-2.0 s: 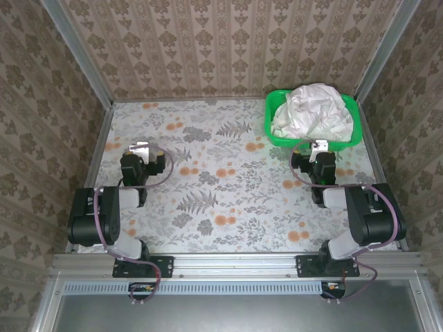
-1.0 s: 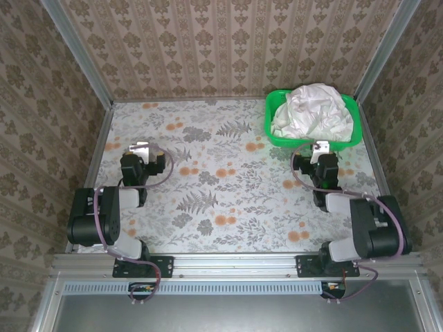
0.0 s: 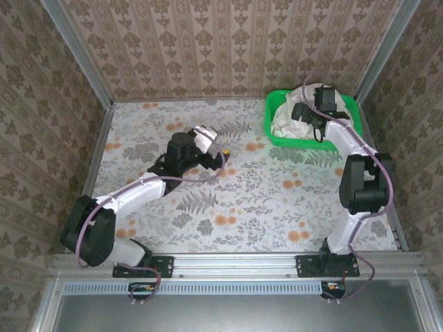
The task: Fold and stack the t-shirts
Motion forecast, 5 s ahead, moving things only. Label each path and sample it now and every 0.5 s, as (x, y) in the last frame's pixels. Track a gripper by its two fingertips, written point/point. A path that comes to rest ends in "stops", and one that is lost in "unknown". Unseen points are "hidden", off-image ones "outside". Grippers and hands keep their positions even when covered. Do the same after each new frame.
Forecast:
white t-shirt with red print: (314, 111) (312, 101) (306, 80) (274, 40) (220, 120) (198, 152) stops
green plastic basket: (313, 120) (313, 120) (313, 120) (313, 120) (313, 120) (313, 120) (319, 117) (327, 112) (329, 109) stops
pile of white t-shirts: (313, 115) (313, 115) (313, 115) (313, 115) (313, 115) (313, 115) (319, 112) (326, 106) (328, 103) stops
robot's left gripper: (207, 134)/(226, 150) (220, 133)/(239, 151) (214, 129)/(235, 145) (193, 125)/(216, 136) (158, 135)/(184, 141) (157, 148)/(182, 150) (162, 151)/(186, 153) (163, 152)/(187, 153) (163, 149)/(187, 148) (142, 163)/(160, 147) (165, 177)/(176, 166)
robot's right gripper: (299, 112)/(322, 118) (307, 115)/(308, 115) (315, 59)/(316, 59) outside (231, 72)/(246, 73) (252, 110)/(267, 110) (269, 122)/(275, 122) (281, 119)/(284, 119) (277, 114)/(290, 113) (220, 132)/(234, 125) (214, 159)/(219, 155)

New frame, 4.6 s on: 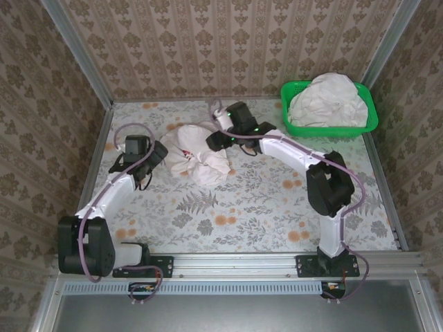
white t-shirt with red print: (198, 152) (199, 150) (201, 148) (212, 136) (211, 129) (204, 136) (206, 148) (213, 149) stops
robot's left gripper: (143, 167)/(160, 150) (170, 176)/(178, 168) (168, 161)/(168, 161) (129, 121)/(129, 121) (107, 99)/(107, 99) (74, 82)/(74, 82) (105, 92)/(105, 92) (126, 116)/(127, 115) (113, 139)/(134, 124) (138, 193)/(146, 181) (150, 194)/(152, 188)
robot's right gripper: (211, 140)/(224, 132) (216, 157)/(218, 156) (226, 128)/(226, 128) (259, 80)/(259, 80) (273, 74)/(273, 74) (298, 70)/(298, 70) (283, 64)/(283, 64) (248, 78)/(249, 78) (240, 95)/(260, 96) (253, 140)/(273, 145) (251, 143)/(271, 148)

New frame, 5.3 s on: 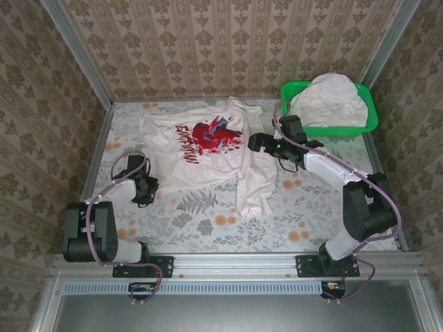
white t-shirt with red print: (211, 151) (211, 151) (211, 151) (211, 151) (211, 151) (211, 151) (211, 129) (211, 115) (209, 108) (204, 53) (213, 118)
robot's left gripper: (152, 196)/(154, 190) (152, 194)/(152, 194) (147, 180)/(147, 180) (144, 182)/(144, 182) (145, 182)/(145, 182) (145, 181)/(145, 181) (120, 128)/(120, 128) (76, 66)/(77, 66) (94, 55)/(94, 55) (74, 16)/(74, 16) (116, 128)/(116, 128)
robot's right gripper: (251, 143)/(271, 148) (254, 149)/(274, 154) (269, 175)/(285, 180) (272, 179)/(280, 183) (269, 176)/(276, 180) (272, 180)/(272, 180) (283, 107)/(283, 107) (322, 33)/(322, 33) (294, 16)/(294, 16) outside (282, 108)/(282, 108)

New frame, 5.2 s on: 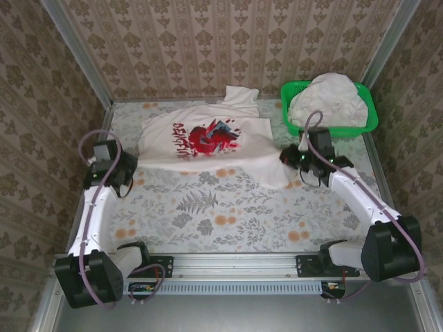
white t-shirt with red print: (216, 140) (213, 150) (213, 152) (213, 153) (213, 153) (213, 154) (213, 154) (214, 153) (216, 150) stops
robot's left gripper: (131, 163)/(131, 163) (140, 195)/(140, 195) (137, 209)/(143, 196) (136, 189)/(150, 168) (142, 184)/(157, 164) (144, 183)/(158, 164) (144, 182)/(159, 163) (144, 181)/(159, 162) (144, 185)/(159, 165) (156, 211)/(165, 199) (169, 209)/(169, 209)
robot's right gripper: (281, 155)/(281, 155) (285, 186)/(285, 186) (280, 176)/(291, 182) (295, 182)/(301, 188) (292, 193)/(292, 193) (283, 181)/(294, 194) (255, 194)/(267, 193) (264, 177)/(264, 177) (270, 164)/(286, 160) (270, 177)/(287, 180) (280, 172)/(295, 178)

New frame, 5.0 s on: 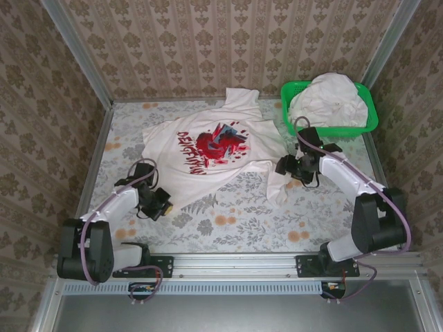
robot's left gripper: (169, 209)/(169, 209) (150, 205)/(150, 205) (148, 205)/(148, 205) (148, 204)/(148, 204) (148, 204)/(148, 204) (146, 200)/(146, 200) (142, 192)/(142, 192) (137, 180)/(137, 180) (136, 168)/(136, 168) (138, 164)/(138, 164) (141, 161)/(141, 161)
robot's right gripper: (279, 172)/(294, 178) (282, 185)/(296, 191) (279, 192)/(289, 195) (276, 196)/(287, 199) (284, 198)/(284, 198) (287, 197)/(287, 197) (284, 169)/(284, 170) (280, 148)/(280, 148) (273, 136)/(273, 136) (267, 136)/(267, 136) (265, 137)/(266, 137)

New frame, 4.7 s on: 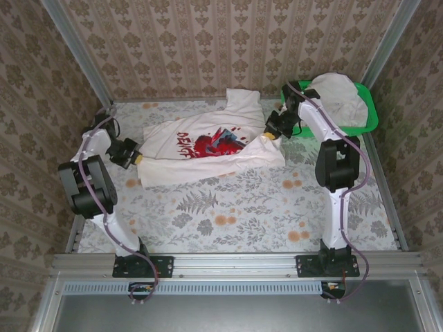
robot's left gripper: (140, 160)/(140, 160) (137, 163)/(146, 148) (143, 169)/(157, 150) (146, 176)/(160, 157) (149, 175)/(163, 156) (150, 171)/(165, 152) (153, 170)/(168, 152) (151, 173)/(166, 155) (150, 174)/(165, 155) (147, 174)/(162, 155) (149, 178)/(163, 160)
robot's right gripper: (266, 136)/(266, 136) (258, 127)/(269, 136) (270, 134)/(282, 142) (263, 137)/(263, 137) (247, 126)/(247, 127) (232, 118)/(242, 125) (252, 129)/(262, 132) (247, 129)/(247, 129) (229, 123)/(230, 124) (228, 125)/(239, 132) (255, 146)/(264, 148)

